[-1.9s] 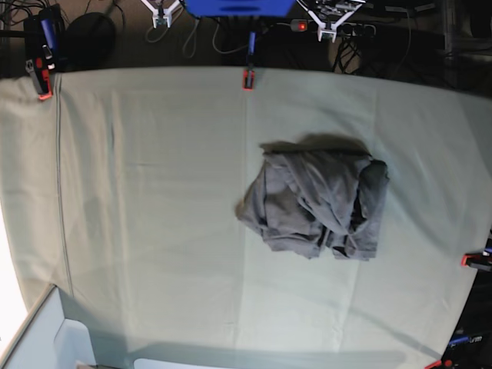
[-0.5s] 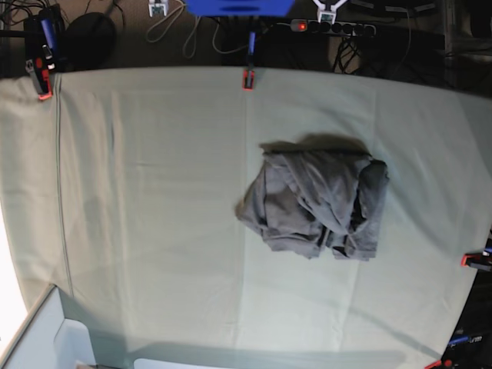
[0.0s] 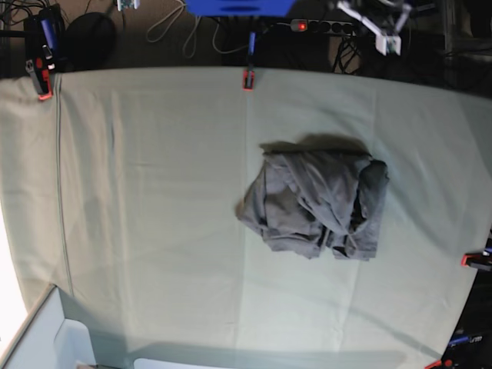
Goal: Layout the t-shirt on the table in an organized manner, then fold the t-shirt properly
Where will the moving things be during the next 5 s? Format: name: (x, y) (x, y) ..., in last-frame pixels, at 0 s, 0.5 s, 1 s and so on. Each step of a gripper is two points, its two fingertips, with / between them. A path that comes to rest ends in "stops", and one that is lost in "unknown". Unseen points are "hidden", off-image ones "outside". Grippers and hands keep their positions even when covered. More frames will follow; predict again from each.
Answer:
grey t-shirt: (319, 201) (319, 201) (319, 201) (319, 201) (324, 196) (335, 183) (347, 170) (331, 170) (296, 178) (261, 185) (216, 188)
robot's left gripper: (358, 32)/(358, 32) (367, 98)/(367, 98) (390, 148)/(371, 156) (367, 180)/(349, 196) (362, 178)/(361, 179) (409, 128)/(407, 129) (411, 100)/(407, 105) (425, 96)/(411, 111) (437, 94)/(425, 111) (443, 107)/(430, 123) (385, 142)/(368, 155)
robot's right gripper: outside (127, 68)/(126, 68) (171, 117)/(153, 120) (181, 118)/(162, 122) (178, 119)/(160, 123) (216, 151)/(194, 159) (306, 125)/(276, 146) (327, 121)/(302, 143) (316, 141)/(315, 142) (178, 232)/(176, 232) (46, 235)/(44, 234)

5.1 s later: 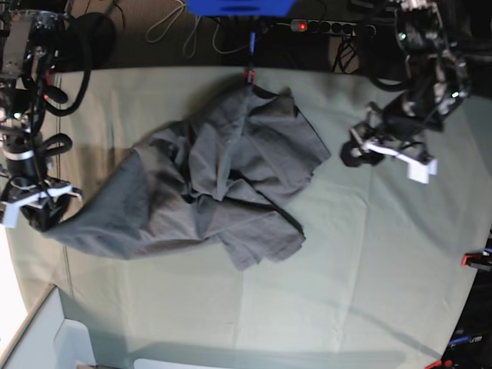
grey t-shirt: (206, 188) (200, 188) (200, 188) (200, 188) (204, 191) (239, 190) (284, 180) (290, 178) (286, 179) (266, 185) (246, 191)
robot's left gripper: (364, 146)/(346, 158) (289, 134)/(266, 141) (268, 139)/(242, 140) (327, 141)/(304, 148) (314, 147)/(314, 148) (428, 199)/(428, 200) (458, 146)/(458, 147) (454, 138)/(453, 138) (453, 136)/(452, 137) (452, 137)/(452, 138) (446, 141)/(446, 141)
robot's right gripper: (42, 229)/(41, 228) (56, 202)/(35, 195) (56, 183)/(32, 175) (57, 185)/(32, 177) (57, 184)/(32, 177) (62, 184)/(37, 177) (144, 196)/(115, 198) (210, 207)/(185, 217) (196, 216)/(173, 222) (205, 202)/(204, 203) (85, 248)/(83, 248)

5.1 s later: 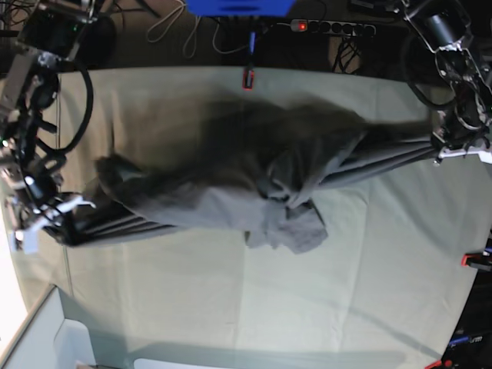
grey t-shirt: (242, 192) (235, 189) (237, 178) (240, 181) (237, 187) (235, 199) (236, 234) (251, 266) (262, 248) (263, 284) (218, 322)
robot's left gripper: (441, 144)/(441, 144) (424, 146)/(415, 165) (342, 208)/(316, 225) (300, 212)/(271, 225) (309, 221)/(288, 236) (300, 330)/(299, 331) outside (449, 339)/(449, 340) (489, 267)/(489, 268) (490, 318)/(490, 319) outside
robot's right gripper: (69, 243)/(67, 242) (65, 227)/(64, 227) (82, 214)/(81, 214) (95, 202)/(93, 202) (94, 203)/(93, 203) (94, 204)/(93, 204) (85, 220)/(83, 220) (54, 276)/(52, 276) (65, 278)/(63, 278) (49, 340)/(47, 340) outside

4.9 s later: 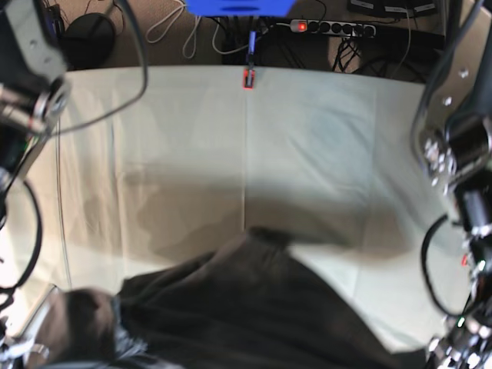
grey t-shirt: (224, 317) (192, 341) (205, 288) (219, 236) (221, 226) (221, 226) (221, 226) (221, 226) (222, 226) (226, 222) (240, 211)
robot's left gripper: outside outside (407, 238)/(407, 239) (384, 178)/(388, 217) (372, 239)/(370, 277) (344, 256)/(307, 285) (336, 203)/(301, 232) (330, 200)/(315, 213) (328, 196)/(319, 208) (342, 188)/(342, 189) (370, 136)/(370, 137)
robot's right gripper: outside outside (94, 206)/(92, 206) (106, 170)/(96, 172) (105, 175)/(95, 177) (106, 179)/(96, 181) (107, 180)/(96, 182) (107, 183)/(96, 184) (107, 182)/(96, 183) (107, 181)/(97, 182) (109, 174)/(98, 175)

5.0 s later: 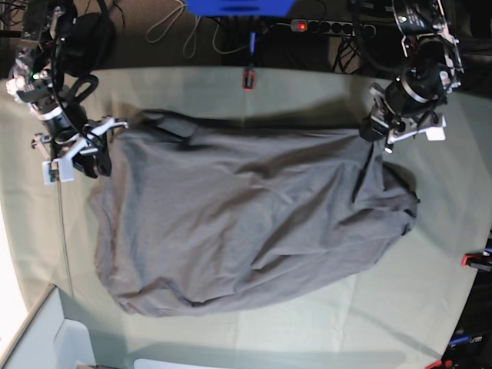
grey t-shirt: (240, 211) (240, 208) (240, 206) (240, 206) (240, 206) (240, 206) (240, 206) (240, 206) (245, 206) (249, 206) (250, 205)
robot's left gripper: (370, 136)/(370, 137) (360, 101)/(360, 116) (384, 171)/(373, 192) (376, 165)/(359, 183) (372, 173)/(353, 189) (374, 175)/(354, 189) (384, 174)/(369, 185) (379, 187)/(379, 188) (429, 152)/(428, 152) (459, 133)/(459, 134) (458, 139)/(458, 139)
robot's right gripper: (109, 174)/(98, 175) (130, 138)/(120, 140) (130, 135)/(119, 137) (130, 135)/(119, 137) (130, 135)/(119, 137) (129, 135)/(119, 137) (129, 135)/(119, 137) (129, 135)/(119, 137) (130, 132)/(120, 134) (158, 113)/(131, 118) (163, 115)/(141, 116)

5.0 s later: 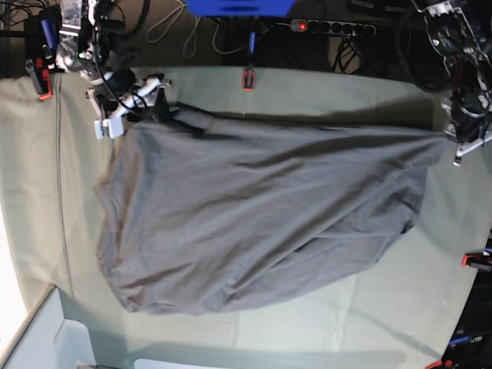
grey t-shirt: (250, 205) (249, 201) (247, 197) (246, 197) (245, 197) (247, 198) (248, 198) (247, 198) (246, 197) (245, 196) (244, 194)
robot's left gripper: (458, 139)/(458, 139) (458, 144)/(458, 144) (460, 149)/(460, 149) (462, 149)/(462, 149) (469, 163)/(469, 164) stops
robot's right gripper: (163, 115)/(141, 116) (147, 96)/(146, 96) (226, 53)/(220, 56) (182, 60)/(165, 65) (152, 115)/(134, 117) (215, 155)/(197, 164) (160, 146)/(141, 152) (174, 121)/(156, 125) (168, 115)/(166, 115) (128, 93)/(126, 93) (143, 70)/(127, 69)

